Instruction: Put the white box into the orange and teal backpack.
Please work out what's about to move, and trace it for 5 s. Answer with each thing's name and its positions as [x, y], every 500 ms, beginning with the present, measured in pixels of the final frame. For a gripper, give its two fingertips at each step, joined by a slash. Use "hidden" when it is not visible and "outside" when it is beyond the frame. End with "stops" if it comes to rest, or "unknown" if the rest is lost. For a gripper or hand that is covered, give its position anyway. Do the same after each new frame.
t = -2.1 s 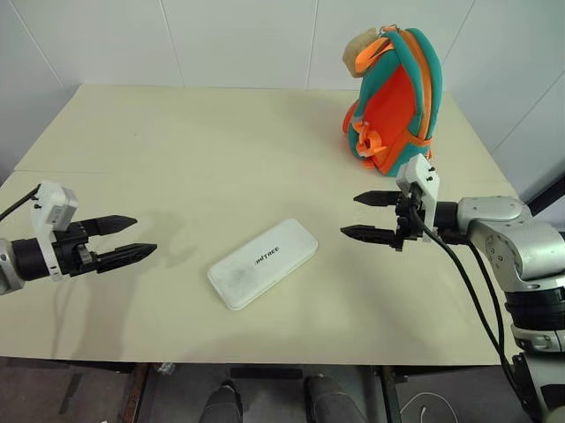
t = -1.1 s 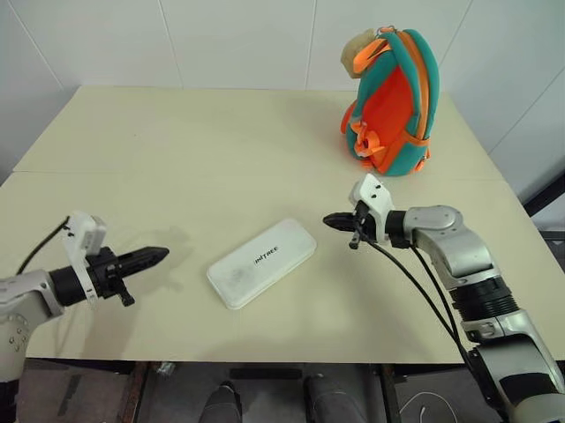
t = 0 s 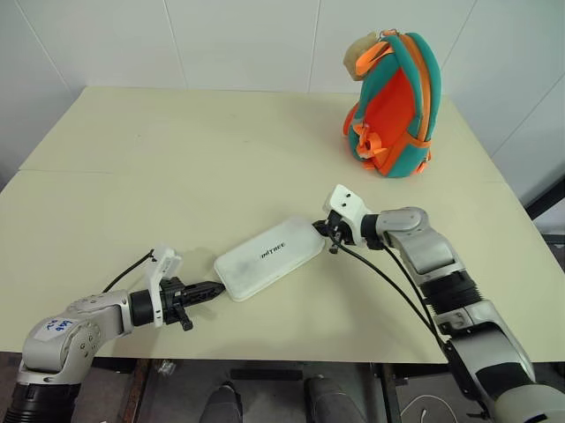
white box: [269, 258] [270, 268] [269, 273] [268, 273] [268, 273] [268, 273] [268, 273] [270, 273] [275, 273] [280, 272] [284, 271]
orange and teal backpack: [394, 106] [394, 106] [394, 106] [394, 106] [394, 106] [394, 106] [394, 106] [397, 107] [403, 110] stops
beige plush zipper charm: [362, 56] [362, 56] [362, 56] [362, 56] [362, 56] [362, 56] [362, 56] [365, 57] [371, 59] stops
left gripper: [223, 286]/[226, 287] [215, 278]/[217, 280] [210, 273]/[212, 275] [203, 268]/[205, 270] [190, 260]/[191, 263] [201, 260]/[195, 267] [212, 254]/[206, 272] [226, 254]/[218, 271] [239, 254]/[230, 268] [244, 254]/[236, 266] [246, 255]/[238, 265]
right gripper: [313, 224]/[312, 226] [323, 250]/[321, 253] [327, 271]/[326, 274] [333, 275]/[332, 278] [343, 263]/[341, 272] [341, 239]/[338, 275] [338, 237]/[333, 273] [333, 236]/[327, 271] [327, 235]/[320, 270] [331, 234]/[324, 268] [340, 231]/[332, 264]

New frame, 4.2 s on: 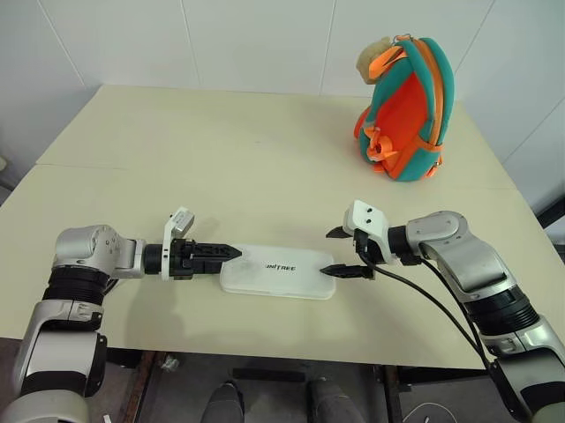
white box: [278, 272] [282, 271] [285, 270] [287, 268] [282, 263] [282, 263] [282, 263] [279, 255] [272, 245] [265, 230] [260, 221]
orange and teal backpack: [407, 111] [406, 110] [404, 110] [403, 109] [403, 109] [403, 109] [403, 109] [403, 109] [403, 109] [399, 107] [391, 104]
beige plush zipper charm: [375, 61] [374, 60] [372, 60] [371, 59] [371, 59] [371, 59] [371, 59] [371, 57] [372, 56] [366, 55] [358, 54]
left gripper: [243, 253]/[234, 267] [245, 254]/[237, 266] [247, 255]/[240, 264] [247, 255]/[241, 262] [242, 250]/[237, 257] [243, 252]/[237, 259] [241, 256]/[236, 262] [237, 248]/[232, 255] [227, 239]/[223, 247] [218, 226]/[215, 234] [214, 220]/[210, 228]
right gripper: [325, 235]/[319, 270] [334, 232]/[327, 266] [344, 230]/[335, 263] [353, 229]/[343, 261] [354, 237]/[343, 268] [344, 239]/[335, 270] [343, 239]/[334, 269] [356, 202]/[338, 229] [378, 166]/[350, 187] [410, 133]/[378, 143] [422, 118]/[392, 123]

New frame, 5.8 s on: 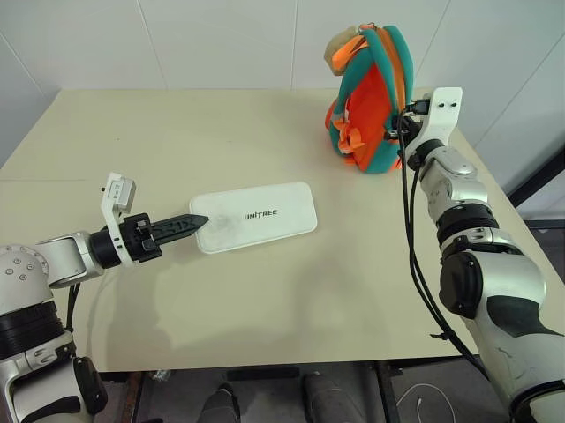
white box: [253, 218] [252, 219] [247, 210] [238, 211] [237, 211] [239, 210] [238, 207] [234, 204] [232, 201] [233, 201] [226, 197]
orange and teal backpack: [372, 101] [378, 115] [379, 147] [393, 169] [407, 172] [409, 172] [410, 171] [412, 170] [409, 169] [404, 168] [398, 166]
beige plush zipper charm: [343, 51] [347, 61] [344, 88] [343, 113] [352, 118] [352, 118] [355, 116] [359, 112] [355, 113] [351, 112] [345, 109]
left gripper: [209, 219]/[206, 226] [207, 219]/[204, 226] [203, 209]/[199, 218] [194, 209]/[191, 218] [193, 209]/[191, 218] [196, 208]/[193, 216] [194, 205]/[192, 214] [191, 204]/[188, 213] [189, 202]/[187, 211] [189, 203]/[186, 211] [182, 199]/[180, 208]
right gripper: [402, 116]/[393, 118] [405, 131]/[397, 134] [407, 174]/[400, 177] [433, 206]/[424, 211] [459, 215]/[443, 228] [444, 237]/[426, 266] [409, 229]/[389, 258] [375, 196]/[346, 217] [364, 185]/[333, 206] [371, 170]/[338, 185] [351, 148]/[324, 147]

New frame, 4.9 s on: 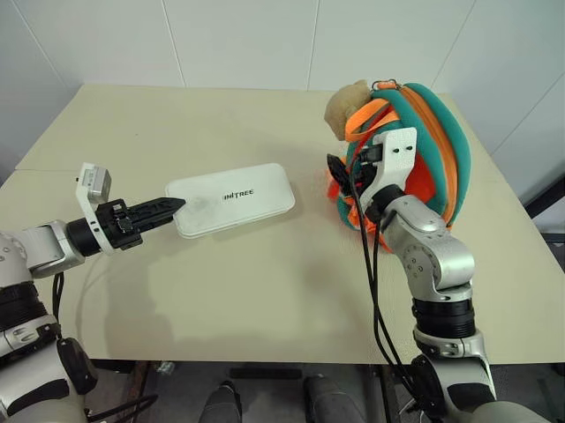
white box: [230, 200] [209, 185] [151, 153] [152, 154] [152, 142] [167, 162] [210, 177] hidden hidden hidden hidden
orange and teal backpack: [403, 167] [380, 161] [322, 171] [317, 196] [320, 205] [328, 206] [330, 204] [327, 203] [324, 202] stops
beige plush zipper charm: [349, 110] [330, 102] [245, 153] [243, 194] [258, 212] [267, 215] [271, 211] [266, 210] [260, 207] [256, 206] [247, 197]
left gripper: [186, 202]/[184, 211] [166, 189]/[165, 199] [109, 159]/[109, 172] [106, 162]/[106, 173] [94, 163]/[83, 157] [105, 183]/[87, 170] [147, 187]/[139, 163] [181, 189]/[176, 164] [211, 193]/[206, 164] [221, 210]/[218, 176] [231, 199]/[224, 171]
right gripper: [358, 154]/[328, 154] [325, 123]/[311, 117] [288, 168]/[274, 171] [298, 219]/[287, 229] [310, 237]/[301, 248] [316, 238]/[307, 248] [318, 235]/[309, 245] [315, 234]/[306, 244] [311, 233]/[301, 242] [306, 233]/[297, 242] [306, 233]/[296, 243]

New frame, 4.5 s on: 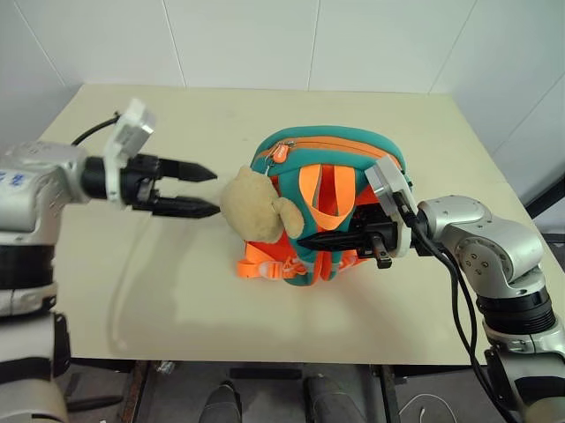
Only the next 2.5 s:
beige plush zipper charm: [256, 206] [247, 197] [237, 187] [215, 177] [206, 220] [210, 221]
left gripper: [221, 210]/[218, 176] [231, 199]/[224, 171] [241, 187]/[230, 166] [230, 175]/[219, 162] [219, 219]/[212, 207] [224, 222]/[216, 210]

